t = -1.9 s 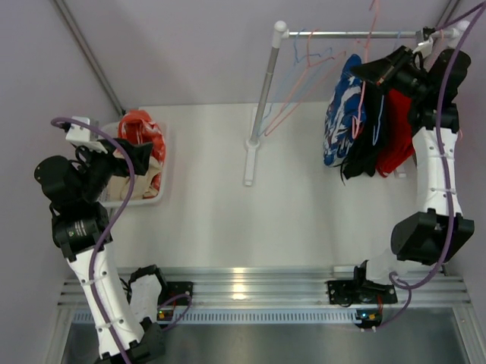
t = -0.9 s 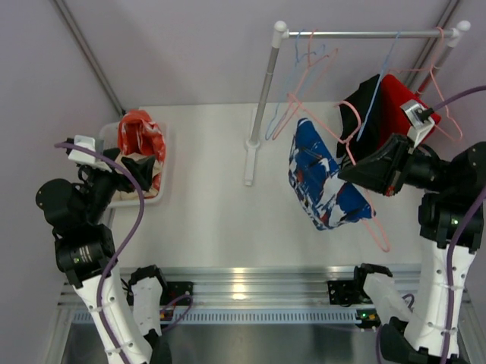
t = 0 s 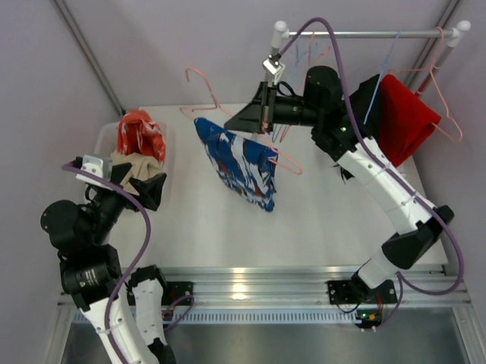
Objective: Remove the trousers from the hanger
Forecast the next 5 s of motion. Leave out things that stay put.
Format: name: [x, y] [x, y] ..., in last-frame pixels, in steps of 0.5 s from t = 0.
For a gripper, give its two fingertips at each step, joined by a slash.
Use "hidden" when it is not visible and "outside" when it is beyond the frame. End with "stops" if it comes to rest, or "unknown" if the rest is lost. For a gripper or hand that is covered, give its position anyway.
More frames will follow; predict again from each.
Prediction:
blue patterned trousers: [240, 163] [201, 146] [195, 138] [215, 121] [210, 121] [210, 121] [210, 120] [207, 121] [198, 120] [200, 117] [205, 116]
pink wire hanger: [234, 129] [207, 106] [195, 97] [205, 87] [205, 85] [203, 86] [201, 86] [199, 86] [198, 88] [204, 88] [211, 92]
robot's left gripper: [129, 163]/[162, 172] [135, 148]/[163, 158] [153, 116]/[180, 127] [174, 122]/[202, 135] [188, 125]/[214, 133] [185, 123]/[211, 127] [187, 121]/[213, 124] [188, 116]/[209, 118] [193, 116]/[196, 117] [194, 113]/[197, 113] [192, 99]/[195, 99]
robot's right gripper: [223, 128]/[223, 128] [196, 89]/[196, 89] [182, 91]/[182, 91] [191, 77]/[191, 77] [193, 76]/[193, 76] [189, 78]/[189, 78] [188, 78]/[188, 78] [187, 79]/[187, 79] [186, 80]/[186, 80] [196, 80]/[196, 80] [205, 83]/[205, 83]

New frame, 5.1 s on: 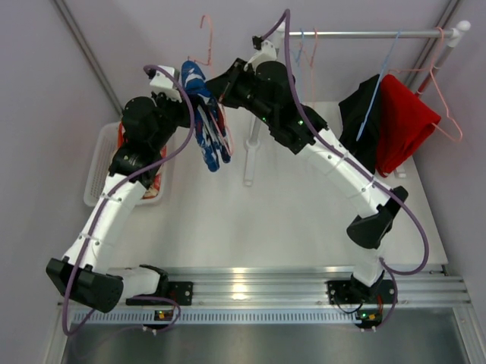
blue patterned trousers: [206, 116] [156, 123] [98, 131] [46, 167] [82, 165] [112, 157] [127, 153] stops
pink wire hanger: [212, 93] [214, 104] [218, 117] [220, 127] [219, 128] [237, 136] [295, 143] [355, 137] [358, 84] [349, 80] [340, 81]
robot's left gripper: [192, 97]/[195, 97] [179, 77]/[183, 77] [94, 41]/[99, 41] [18, 158]/[23, 155] [72, 161]/[76, 160] [124, 131]/[127, 131] [119, 134]/[145, 130] [100, 117]/[135, 118] [109, 124]/[141, 123] [111, 127]/[143, 125] [123, 130]/[152, 128]
robot's right gripper: [206, 84]/[206, 84] [210, 107]/[210, 107] [215, 127]/[215, 127] [214, 123]/[214, 123] [211, 128]/[211, 128] [232, 130]/[232, 130] [299, 144]/[299, 144] [356, 135]/[356, 135] [356, 77]/[356, 77] [336, 76]/[336, 76] [330, 92]/[344, 95]

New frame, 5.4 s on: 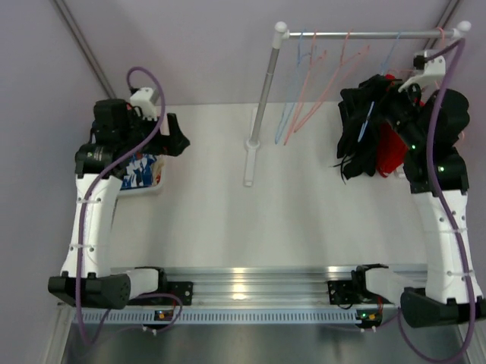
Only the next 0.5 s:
robot's right gripper: [343, 91]/[372, 90] [335, 161]/[363, 151]

